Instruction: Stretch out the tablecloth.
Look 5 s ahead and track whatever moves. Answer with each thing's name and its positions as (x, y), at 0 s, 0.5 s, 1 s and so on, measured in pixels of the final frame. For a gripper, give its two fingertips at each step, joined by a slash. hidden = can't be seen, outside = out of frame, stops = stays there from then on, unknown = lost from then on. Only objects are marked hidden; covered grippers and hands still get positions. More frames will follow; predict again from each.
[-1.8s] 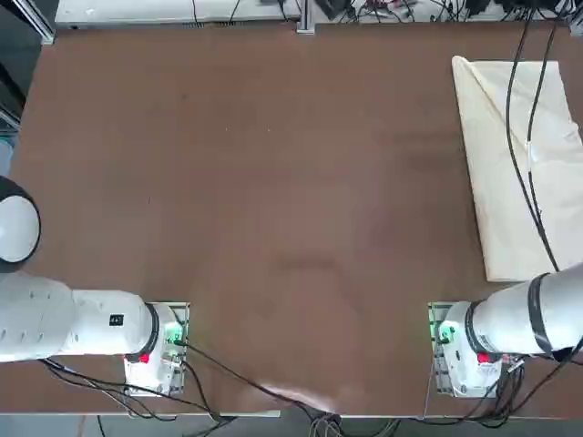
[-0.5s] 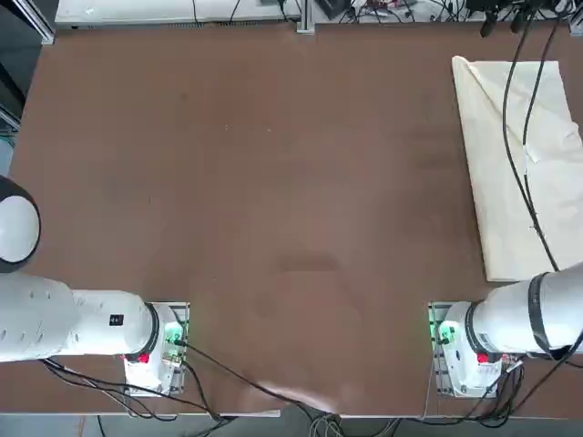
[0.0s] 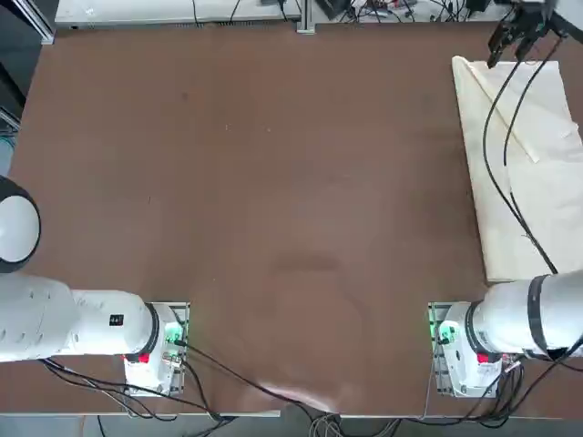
right gripper: (490, 67)/(519, 60) (502, 100)/(528, 92) (511, 118)/(535, 110) (520, 132)/(541, 124) (521, 145)/(541, 137) (521, 152)/(538, 146) (518, 156)/(534, 150) (518, 155)/(532, 151) (519, 153)/(527, 151) (520, 150)/(524, 151) (520, 148)/(523, 149)

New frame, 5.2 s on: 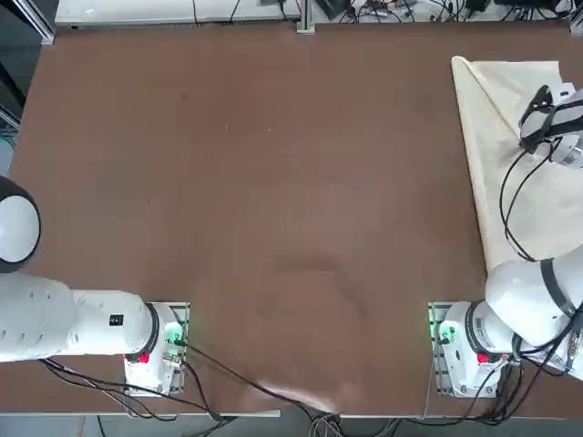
cream tablecloth: (526, 173) (526, 173) (525, 173) (524, 171) (522, 170) (518, 168) (514, 167) (509, 166) (505, 164) (501, 164) (496, 164)
right gripper: (520, 147)/(523, 148) (518, 143)/(521, 145) (505, 137)/(507, 138) (486, 130)/(489, 132) (465, 121)/(468, 124) (445, 116)/(447, 118) (422, 117)/(424, 119) (407, 113)/(410, 116) (393, 110)/(395, 113) (379, 107)/(381, 110) (366, 105)/(368, 107)

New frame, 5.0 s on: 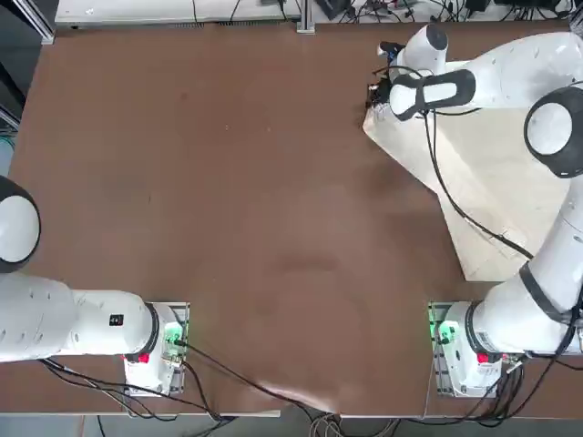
cream tablecloth: (496, 164) (494, 164) (494, 164) (493, 164) (491, 164) (488, 165) (487, 165) (486, 165) (483, 166) (480, 166) (478, 167)
right gripper: (366, 105)/(368, 107) (368, 93)/(369, 96) (372, 85)/(373, 88) (371, 84)/(373, 87) (369, 81)/(371, 84) (368, 79)/(370, 81) (368, 77)/(370, 79) (368, 73)/(370, 75) (369, 66)/(371, 69) (365, 64)/(366, 68) (362, 62)/(364, 66)

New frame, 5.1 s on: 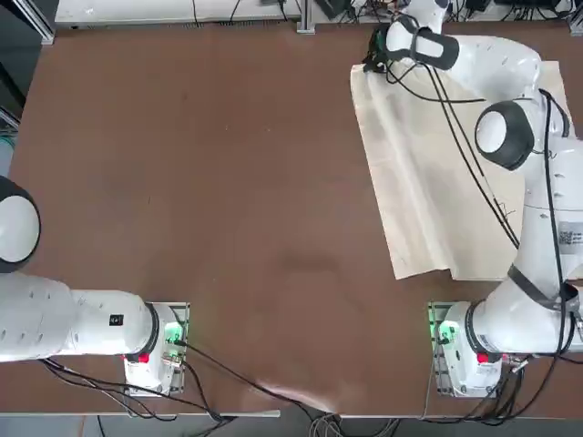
cream tablecloth: (477, 167) (471, 169) (466, 171) stops
right gripper: (362, 62)/(363, 66) (360, 59)/(362, 63) (358, 59)/(360, 64) (357, 60)/(358, 66) (358, 55)/(359, 71) (358, 51)/(360, 74) (359, 46)/(363, 72) (363, 48)/(369, 73) (374, 78)/(382, 95) (386, 112)/(394, 123) (399, 151)/(405, 158)

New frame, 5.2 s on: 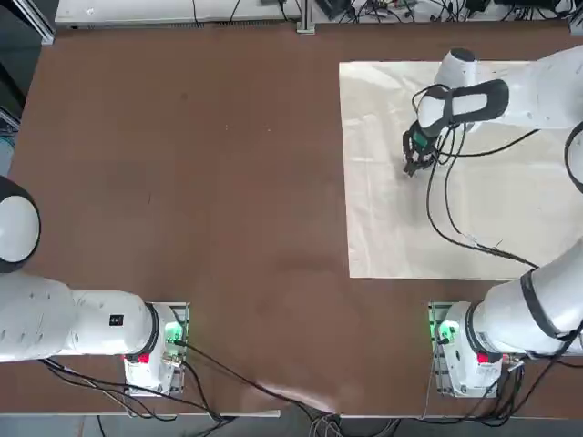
right gripper: (405, 170)/(411, 176) (406, 187)/(412, 193) (398, 191)/(404, 198) (381, 192)/(386, 199) (360, 183)/(367, 190) (340, 173)/(347, 180) (339, 135)/(350, 147) (365, 76)/(384, 95) (398, 51)/(421, 67) outside outside

